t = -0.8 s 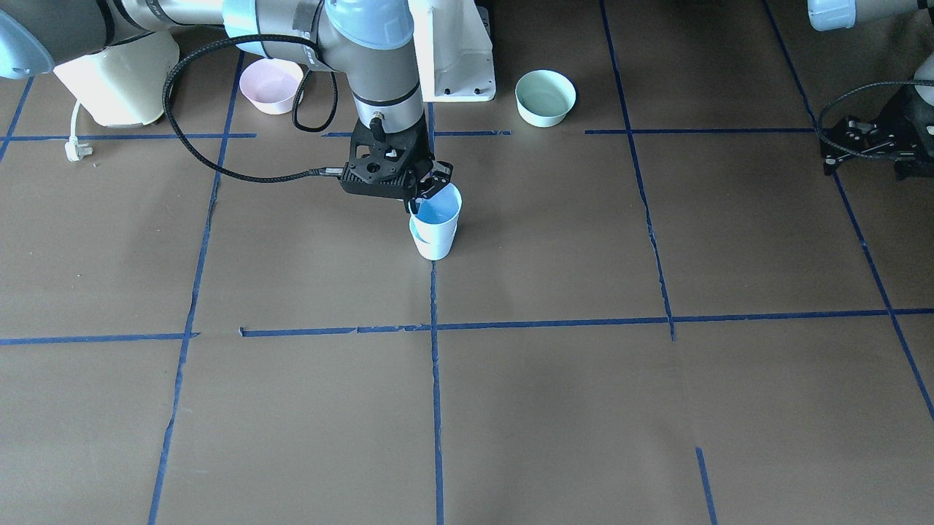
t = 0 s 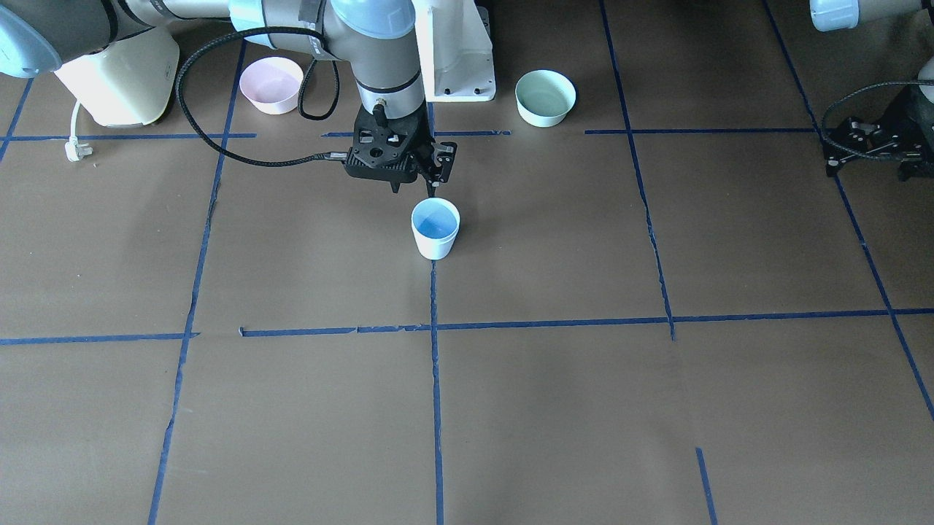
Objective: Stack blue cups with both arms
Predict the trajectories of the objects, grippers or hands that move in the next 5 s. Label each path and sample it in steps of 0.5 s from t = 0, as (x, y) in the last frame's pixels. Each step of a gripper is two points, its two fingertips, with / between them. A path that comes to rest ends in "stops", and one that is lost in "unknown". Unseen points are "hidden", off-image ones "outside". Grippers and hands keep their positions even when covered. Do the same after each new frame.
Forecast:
robot's left gripper: (895, 175)/(829, 171) (890, 173)/(825, 168) (910, 173)/(845, 168) outside/(908, 172) outside outside outside outside stops
robot's right gripper: (436, 190)/(393, 186) (440, 184)/(384, 179) (374, 191)/(315, 190) (211, 220)/(144, 226) (16, 228)/outside outside outside outside outside outside outside

